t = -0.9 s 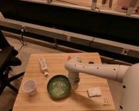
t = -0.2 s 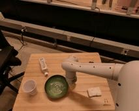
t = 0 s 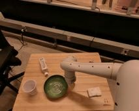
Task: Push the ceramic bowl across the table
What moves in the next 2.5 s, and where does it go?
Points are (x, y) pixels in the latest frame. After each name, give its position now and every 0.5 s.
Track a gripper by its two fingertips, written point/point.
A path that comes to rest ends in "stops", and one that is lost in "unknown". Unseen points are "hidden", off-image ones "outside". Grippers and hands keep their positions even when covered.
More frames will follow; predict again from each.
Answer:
green ceramic bowl: (56, 87) (55, 87) (54, 87) (52, 87) (52, 87) (51, 87)
robot's right gripper: (70, 89)/(69, 88) (69, 89)/(68, 87) (68, 89)/(67, 87) (67, 89)/(66, 87) (66, 88)/(65, 87) (66, 88)/(65, 87)

